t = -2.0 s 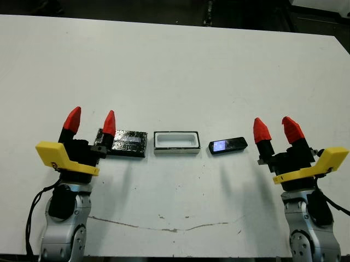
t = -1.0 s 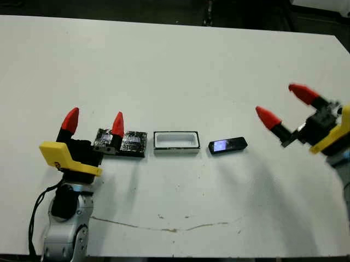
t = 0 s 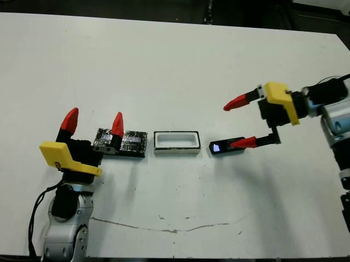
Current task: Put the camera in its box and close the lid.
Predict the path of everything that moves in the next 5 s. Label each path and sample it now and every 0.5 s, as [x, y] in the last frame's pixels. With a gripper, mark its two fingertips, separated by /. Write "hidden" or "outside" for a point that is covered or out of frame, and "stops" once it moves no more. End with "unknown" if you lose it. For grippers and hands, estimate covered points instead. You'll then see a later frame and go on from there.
small black camera: [228, 145] [228, 145] [228, 145] [228, 145] [227, 142] [222, 130] [205, 113] [177, 118] [166, 126] [170, 132] [175, 135]
right gripper: [230, 145]/[224, 109] [224, 153]/[216, 119] [223, 160]/[214, 129] [221, 159]/[215, 135] [217, 150]/[215, 136] [211, 136]/[212, 123] [193, 118]/[197, 104] [165, 124]/[168, 110] [155, 133]/[157, 119] [159, 139]/[161, 125] [163, 142]/[165, 128]

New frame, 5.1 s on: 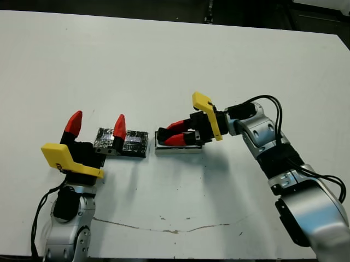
left gripper: [81, 111]/[122, 114] [81, 111]/[122, 114] [81, 111]/[122, 114] [81, 111]/[123, 114] [80, 103]/[122, 113] [79, 90]/[120, 109] [83, 81]/[118, 110] [109, 89]/[116, 127] [128, 104]/[127, 140] [135, 115]/[132, 151] [136, 123]/[130, 158]
right gripper: [164, 143]/[166, 129] [170, 142]/[171, 129] [172, 144]/[173, 130] [181, 147]/[181, 124] [198, 148]/[202, 126] [222, 146]/[232, 134] [241, 145]/[253, 141] [242, 142]/[246, 141] stops

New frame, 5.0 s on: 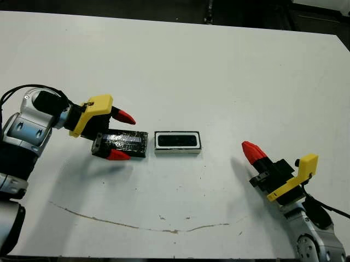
glossy black box lid: [120, 143] [120, 145] [120, 145] [124, 137] [131, 129] [140, 130] [150, 135] [159, 137] [169, 137] [178, 138] [182, 140]
left gripper: [136, 123]/[130, 158] [135, 130]/[131, 159] [135, 133]/[133, 158] [137, 123]/[139, 147] [140, 114]/[147, 137] [147, 114]/[156, 136] [158, 120]/[167, 140] [168, 122]/[176, 143] [178, 122]/[186, 144] [188, 124]/[194, 146] [194, 126]/[197, 149]

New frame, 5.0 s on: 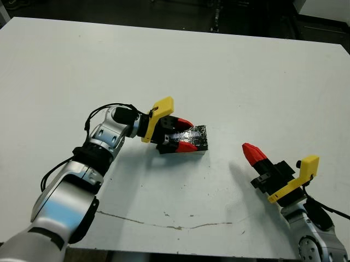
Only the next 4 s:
glossy black box lid: [182, 140] [183, 141] [184, 142] [183, 143] [180, 144] [177, 143] stops
left gripper: [194, 126]/[197, 149] [195, 127]/[198, 149] [195, 129]/[199, 150] [203, 128]/[207, 154] [212, 126]/[217, 159] [206, 122]/[214, 155] [178, 116]/[192, 143] [128, 111]/[150, 127] [79, 106]/[108, 111]
right gripper: [243, 145]/[246, 143] [243, 145]/[246, 143] [257, 142]/[260, 141] [261, 142]/[264, 140] [260, 141]/[264, 140] [260, 141]/[263, 139] [258, 138]/[261, 137] [254, 131]/[257, 130] [250, 124]/[253, 122]

